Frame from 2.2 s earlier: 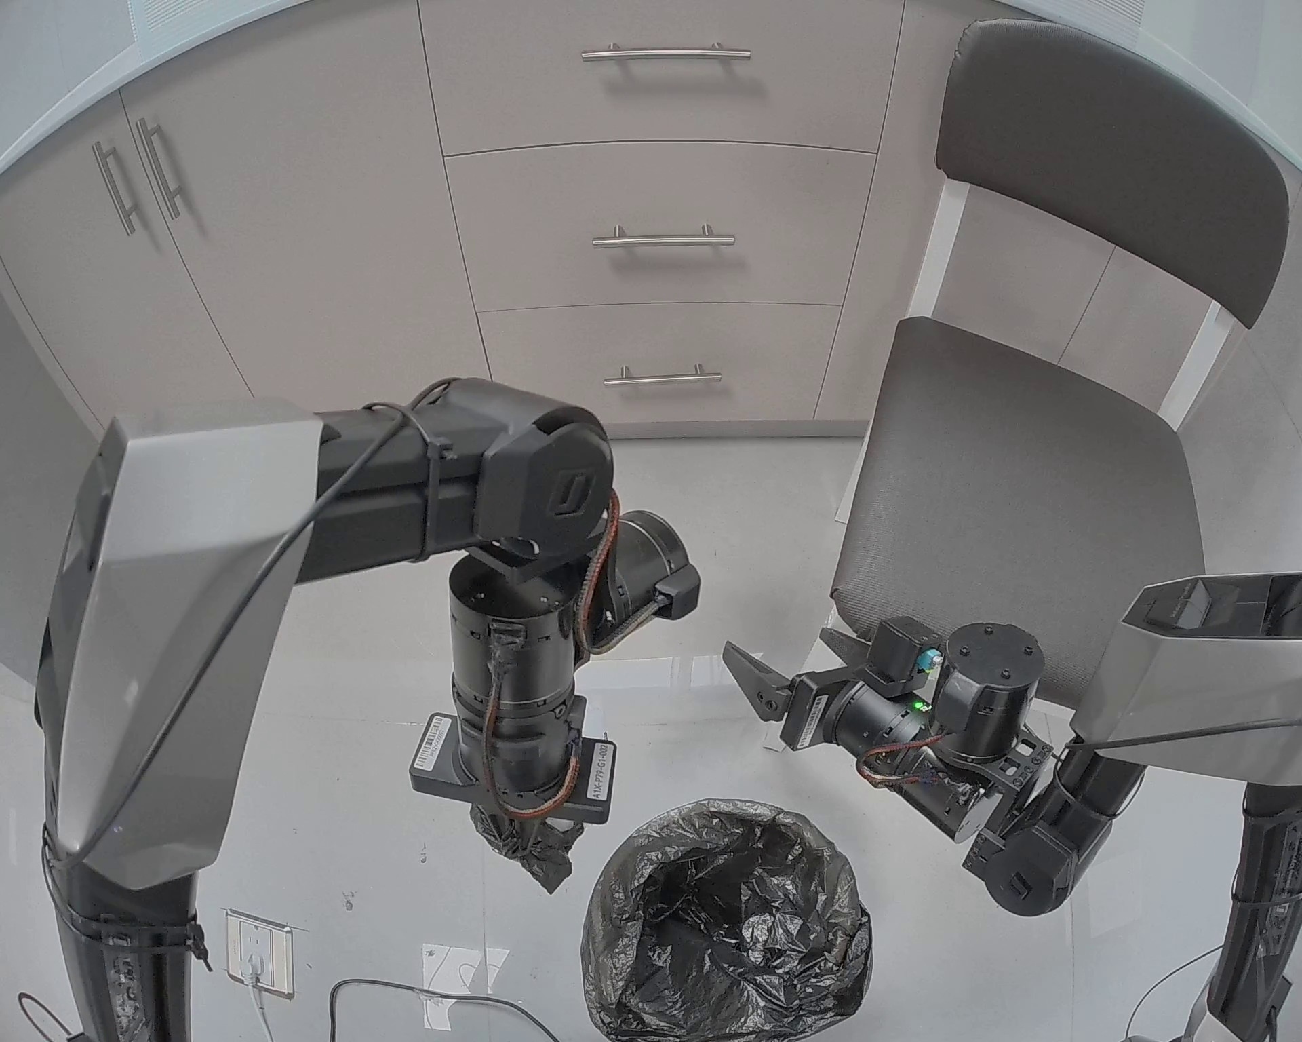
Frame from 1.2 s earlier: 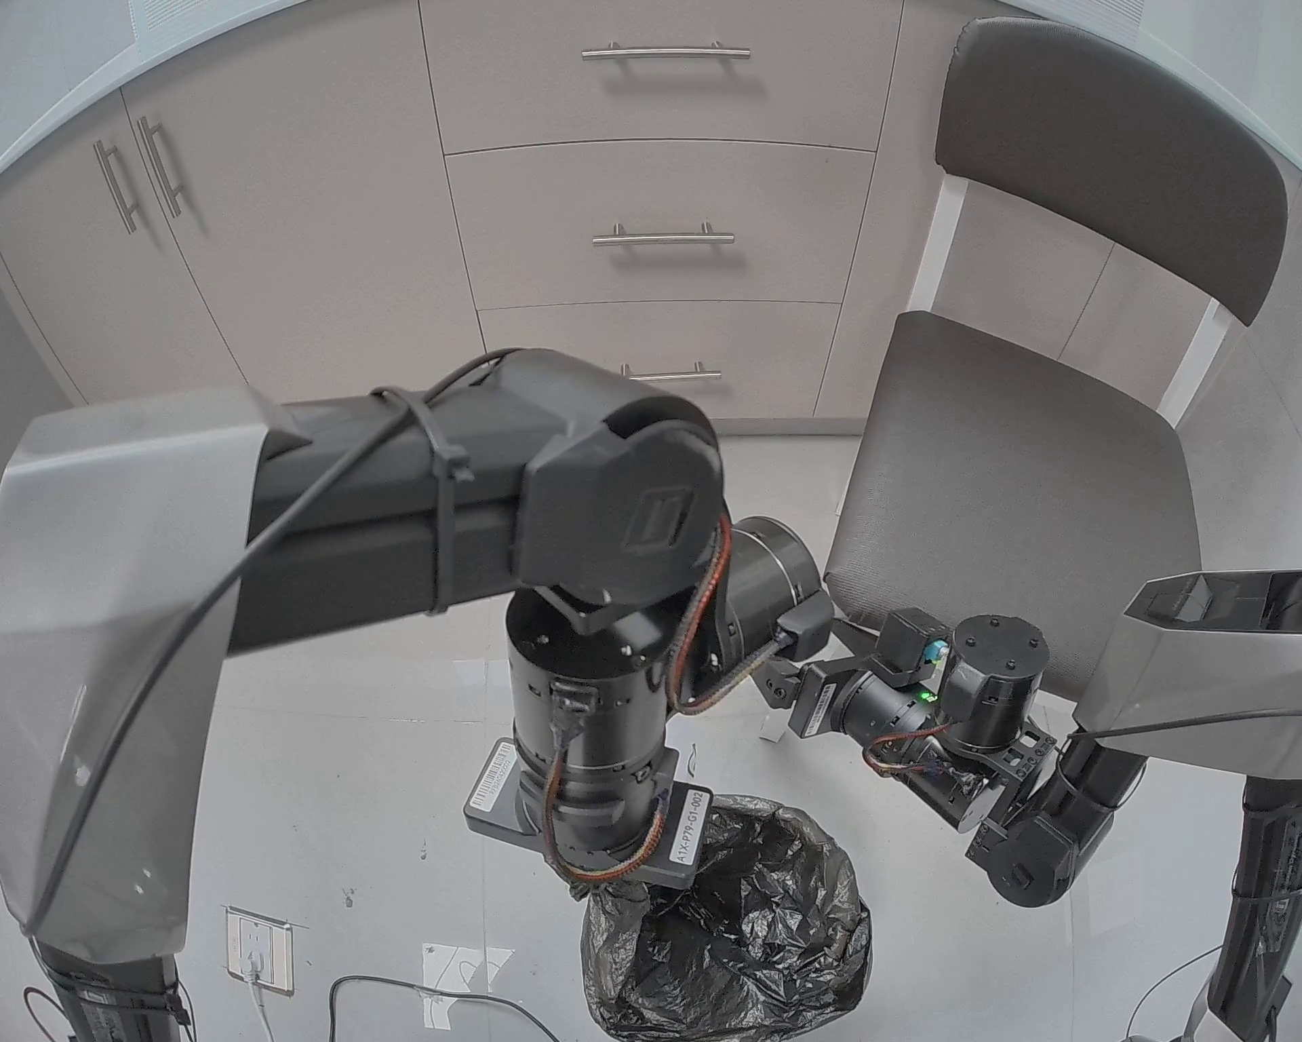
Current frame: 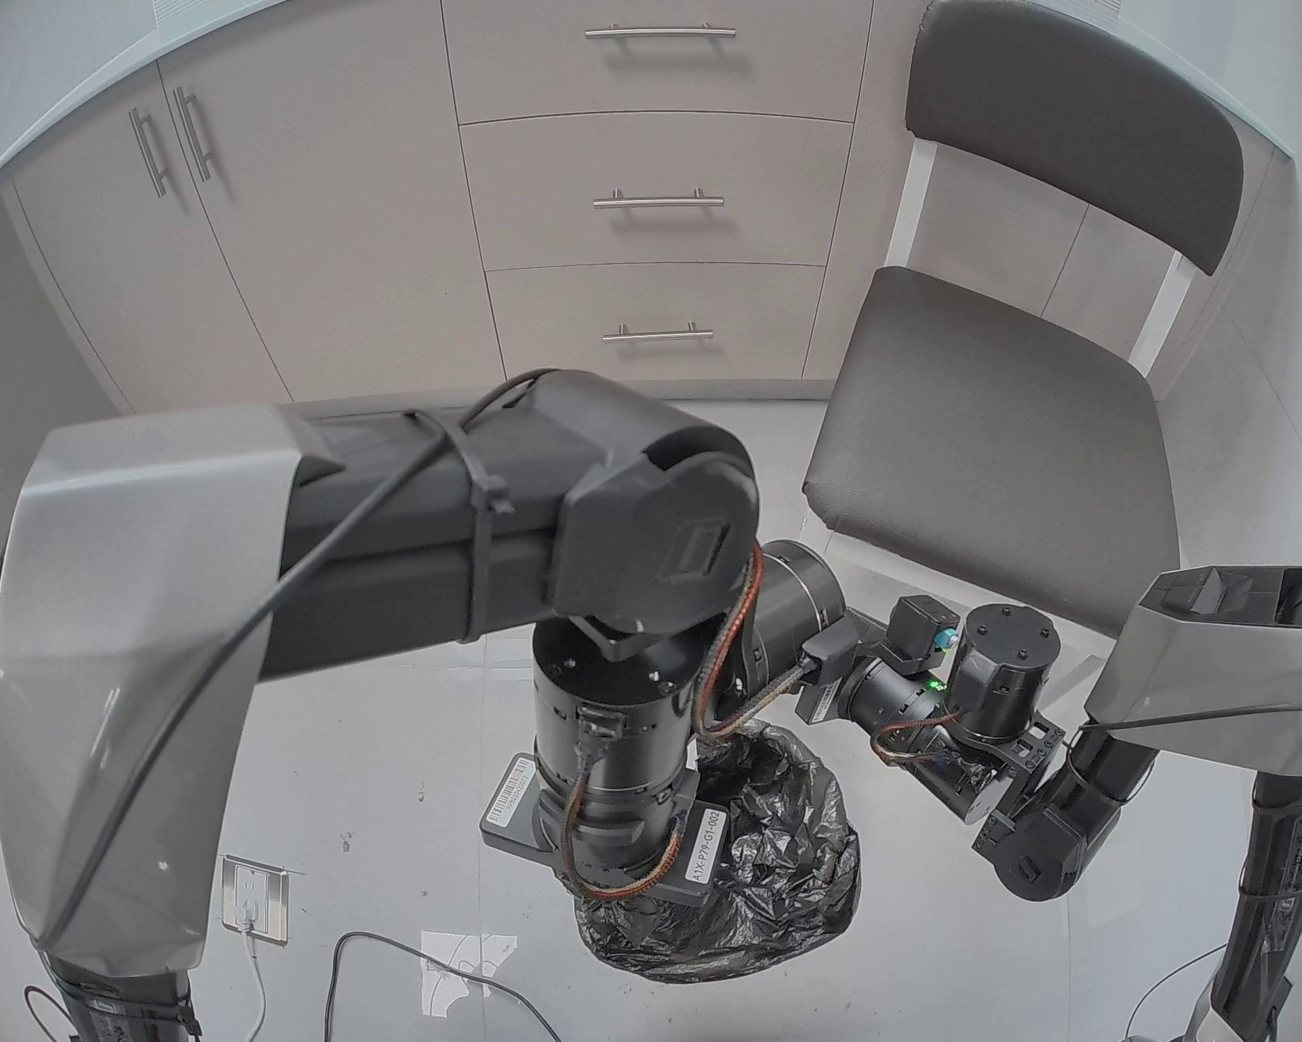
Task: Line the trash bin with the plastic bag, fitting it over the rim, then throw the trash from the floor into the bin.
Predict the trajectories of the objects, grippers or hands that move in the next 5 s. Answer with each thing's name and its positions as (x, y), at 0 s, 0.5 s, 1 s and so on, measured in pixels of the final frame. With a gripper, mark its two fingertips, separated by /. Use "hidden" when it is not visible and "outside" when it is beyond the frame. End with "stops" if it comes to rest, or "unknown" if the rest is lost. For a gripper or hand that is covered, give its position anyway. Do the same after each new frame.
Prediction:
trash bin with black liner: (718, 853) (696, 862) (677, 869) stops
robot's left gripper: (600, 899)/(608, 901) (604, 892)/(611, 895) (603, 895)/(611, 897) (644, 903)/(651, 905) (653, 913)/(660, 916) (643, 912)/(650, 914) (636, 914)/(643, 916) (568, 883)/(703, 920) (536, 861)/(666, 895) (506, 827)/(651, 864) (155, 609)/(322, 646)
robot's right gripper: (750, 617)/(841, 609) (726, 626)/(801, 618) (785, 585)/(831, 590) (810, 554)/(853, 563) (842, 514)/(882, 530) (876, 478)/(913, 503) (874, 481)/(912, 506) (873, 482)/(912, 507) (871, 484)/(910, 509) (820, 549)/(871, 555) (753, 644)/(828, 621)

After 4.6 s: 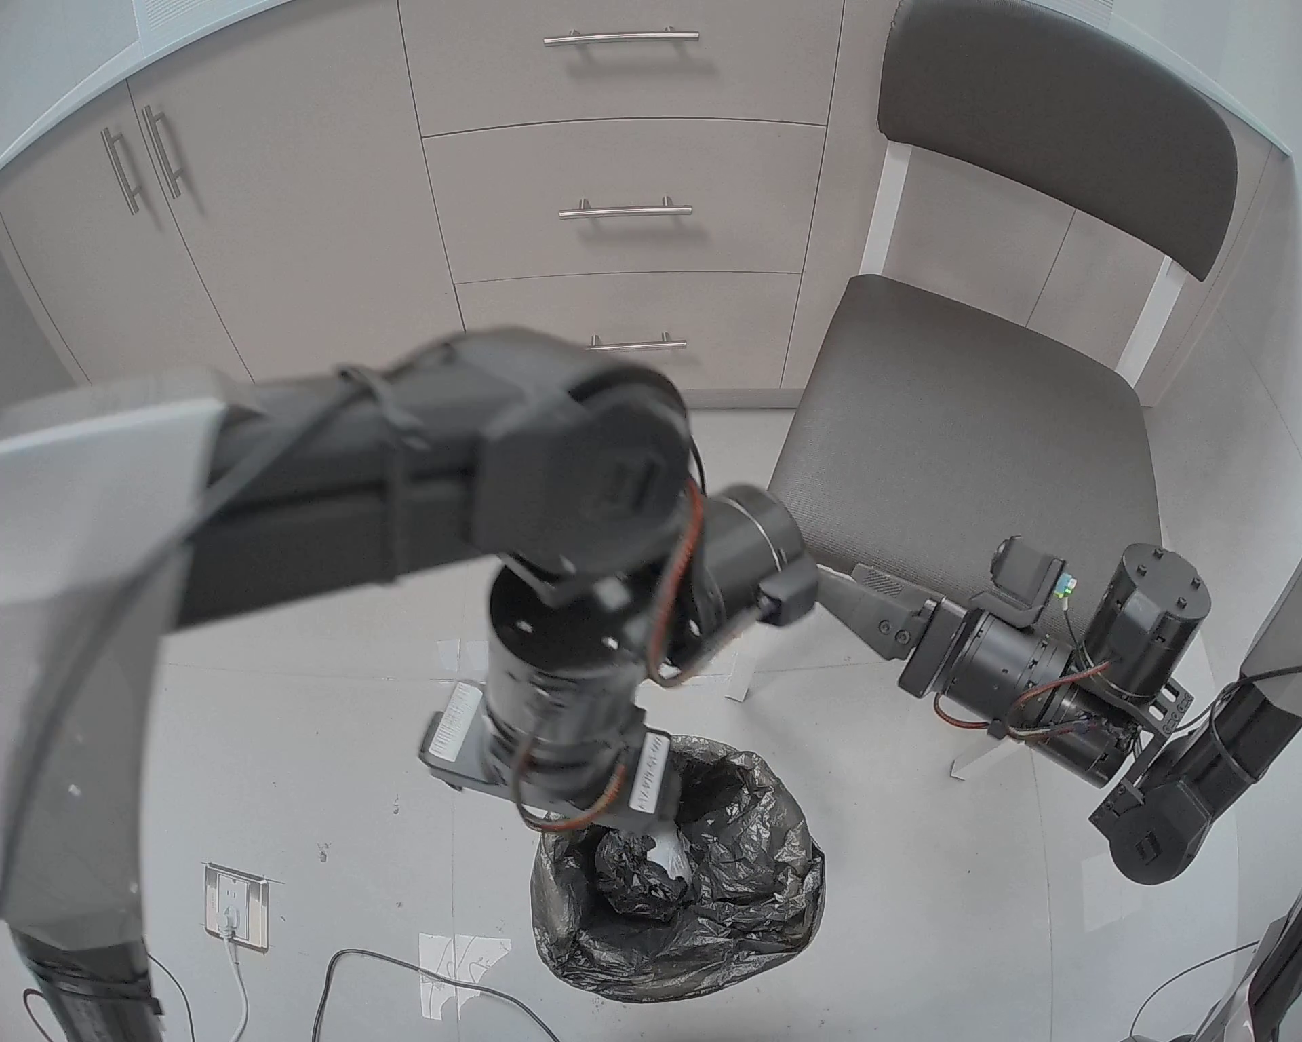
robot's left gripper: (465, 789)/(623, 832) (63, 572)/(203, 586) outside outside outside outside outside outside stops
robot's right gripper: (801, 571)/(857, 571) (750, 660)/(827, 632) (741, 808)/(824, 742) (693, 835)/(778, 774) (617, 806)/(718, 754) (573, 803)/(578, 802) (596, 833)/(601, 832) (643, 841)/(647, 840) (689, 859)/(693, 859) (683, 836)/(687, 835) (683, 804)/(688, 803)

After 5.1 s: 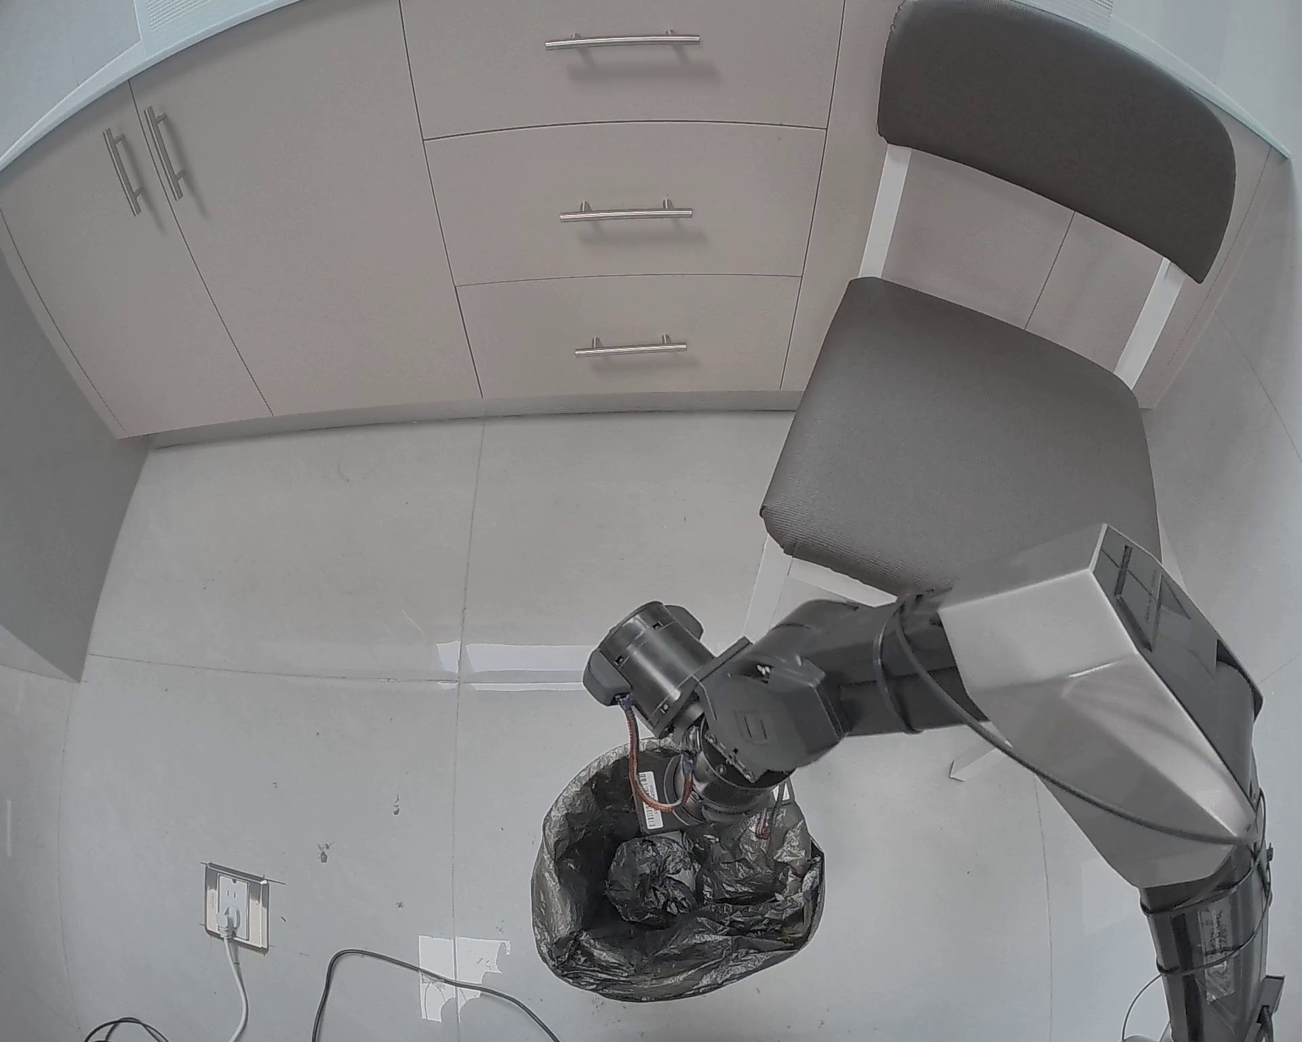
trash bin with black liner: (677, 869) (677, 869) (677, 869) (683, 878) (688, 887) stops
robot's left gripper: outside outside outside outside outside outside outside outside outside outside (22, 908)/(84, 928)
robot's right gripper: (691, 805)/(696, 804) (684, 836)/(688, 835) (704, 867)/(708, 866) (707, 914)/(711, 912) (730, 960)/(733, 958) (693, 938)/(696, 937) (680, 925)/(683, 924) (696, 895)/(699, 893) (731, 846)/(735, 844) (798, 715)/(803, 713) (937, 607)/(942, 605)

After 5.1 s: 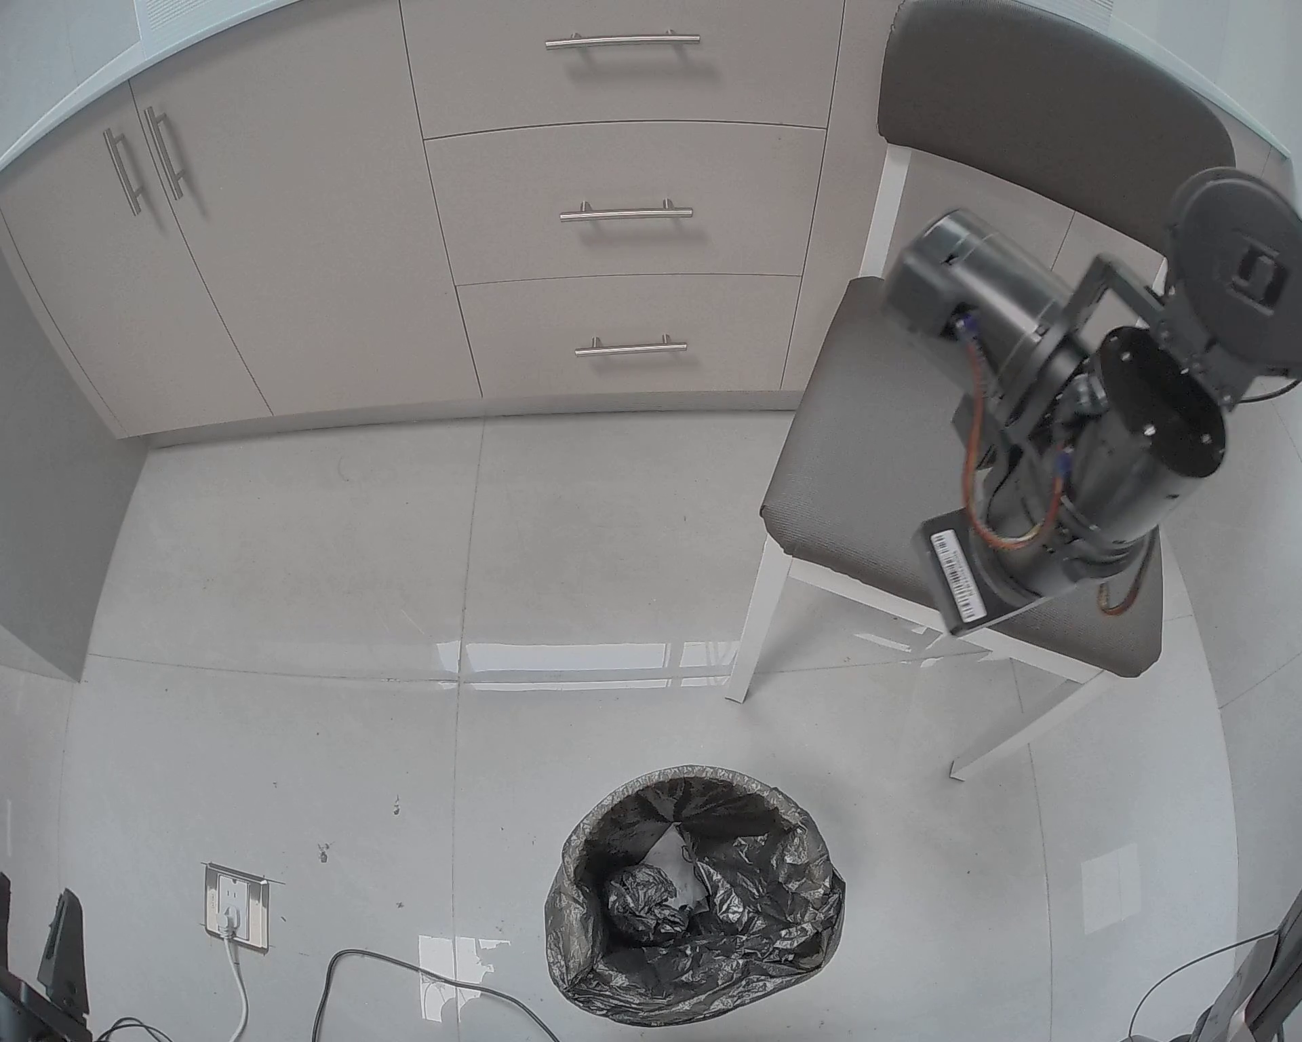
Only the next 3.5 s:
robot's left gripper: (12, 882)/(75, 898) (29, 867)/(109, 891) (54, 870)/(146, 917) stops
robot's right gripper: (969, 596)/(974, 594) (1275, 551)/(1278, 549) outside outside outside outside outside (1257, 858)/(1259, 856)

